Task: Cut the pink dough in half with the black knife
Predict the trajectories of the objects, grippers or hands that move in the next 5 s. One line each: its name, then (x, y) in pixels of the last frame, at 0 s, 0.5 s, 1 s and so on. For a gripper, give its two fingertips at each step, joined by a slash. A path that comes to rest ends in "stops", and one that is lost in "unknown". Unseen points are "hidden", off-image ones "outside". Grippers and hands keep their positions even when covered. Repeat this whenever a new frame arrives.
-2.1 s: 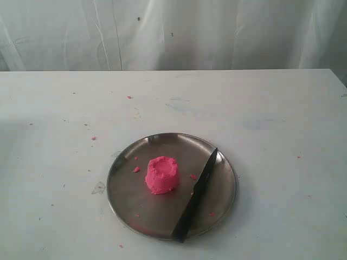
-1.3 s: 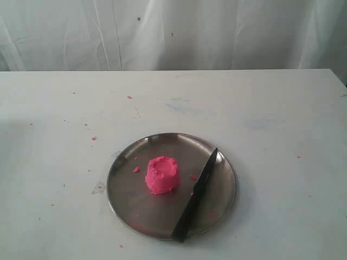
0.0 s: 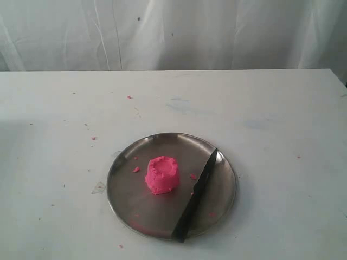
black knife: (195, 198) (195, 198) (195, 198) (195, 198) (195, 198) (195, 198) (195, 198) (195, 198) (191, 197) (194, 187) (205, 158)
robot's right gripper: outside (298, 160)/(298, 160) (266, 195)/(286, 196) (261, 182)/(281, 180) (211, 194)/(229, 201) (194, 198)/(217, 207) (182, 205)/(205, 214) (179, 207)/(201, 217) (173, 207)/(191, 217) (183, 208)/(190, 212) (196, 160)/(204, 161)

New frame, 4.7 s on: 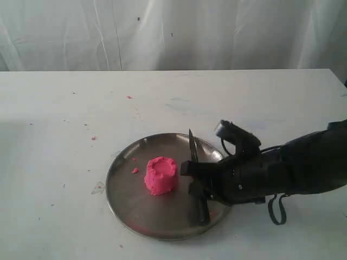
black knife: (198, 180) (210, 144) (209, 156) (207, 169) (206, 177) (200, 175) (195, 175) (192, 177) (191, 181) (189, 179) (186, 179)
robot's left gripper: outside outside outside outside outside (64, 106)/(66, 106) (116, 116)/(117, 116) (142, 116)/(143, 116) (146, 130)/(147, 130) (159, 135)/(160, 135) (160, 135)/(161, 136)
robot's right gripper: (190, 191)/(197, 194) (211, 164)/(219, 161) (225, 177)/(233, 172) (220, 193)/(227, 187) (213, 193)/(220, 186) (208, 191)/(215, 184) (202, 193)/(208, 187) (198, 191)/(204, 185) (198, 196)/(204, 190) (197, 195)/(203, 189) (195, 192)/(201, 186)

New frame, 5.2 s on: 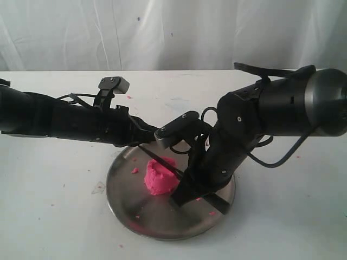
black knife: (185, 179) (185, 179) (185, 182) (185, 182) (185, 182) (186, 183) (186, 185) (187, 186) stops
robot's left gripper: (160, 135)/(161, 136) (161, 147)/(162, 147) (154, 135)/(155, 135) (145, 149)/(146, 149) (147, 149)/(149, 149) (149, 151)/(150, 151) (148, 153)/(150, 154) (149, 157)/(150, 157) (149, 157)/(150, 157) (148, 162)/(150, 162) (147, 160)/(148, 160)
robot's right gripper: (191, 194)/(197, 188) (192, 194)/(198, 188) (192, 198)/(198, 193) (192, 199)/(198, 193) (192, 199)/(198, 193) (192, 199)/(198, 193) (192, 202)/(198, 196) (192, 202)/(198, 196) (193, 205)/(199, 199) (192, 201)/(198, 196) (193, 204)/(199, 199)

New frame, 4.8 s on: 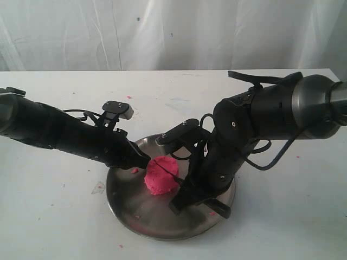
black knife: (187, 186) (187, 189) (187, 189) (187, 189) (189, 193) (193, 197) (199, 201) (201, 201) (194, 194) (192, 195) (192, 196)
robot's left gripper: (148, 163)/(150, 163) (146, 158)/(148, 158) (146, 163)/(147, 164) (146, 164)/(147, 164) (143, 151)/(145, 151) (143, 150)/(144, 151) (143, 150)/(144, 151) (143, 151)/(145, 151) (143, 151)/(145, 151) (144, 151)/(146, 151) (144, 161)/(145, 162)
robot's right gripper: (192, 201)/(198, 196) (192, 207)/(199, 201) (192, 205)/(199, 199) (193, 207)/(199, 201) (195, 210)/(201, 204) (200, 219)/(206, 213) (210, 223)/(216, 216) (210, 225)/(216, 219) (200, 210)/(206, 203) (200, 214)/(206, 208) (200, 213)/(206, 207)

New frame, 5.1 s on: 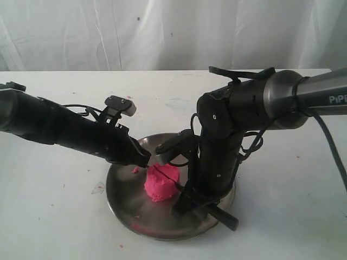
black knife: (192, 196) (193, 197) (194, 199) (214, 209) (212, 210) (211, 212) (208, 204) (227, 150) (245, 129) (225, 155) (221, 167)
robot's left gripper: (148, 158)/(149, 158) (152, 165)/(153, 166) (151, 147)/(152, 148) (147, 131)/(149, 131) (147, 134)/(148, 134) (147, 134)/(148, 135) (146, 125)/(147, 126) (135, 107)/(136, 108) (116, 107)/(118, 108) (104, 104)/(106, 104) (104, 105)/(106, 106)
robot's right gripper: (200, 213)/(206, 207) (201, 216)/(207, 210) (204, 218)/(210, 212) (230, 233)/(235, 226) (238, 227)/(244, 220) (228, 234)/(233, 226) (219, 229)/(225, 222) (236, 173)/(242, 165) (249, 140)/(259, 136) (195, 191)/(203, 194) (205, 183)/(212, 188)

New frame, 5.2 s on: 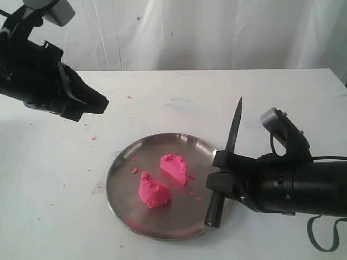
black knife: (226, 166) (213, 173) (206, 185) (205, 190) (203, 193) (201, 196) stops
robot's right gripper: (208, 182)/(215, 187) (199, 191)/(206, 196) (193, 200)/(200, 204) (193, 207)/(200, 211) (194, 205)/(203, 210) (202, 181)/(211, 186) (214, 152)/(216, 152) (339, 125)/(339, 125) outside outside (342, 200)/(342, 200)

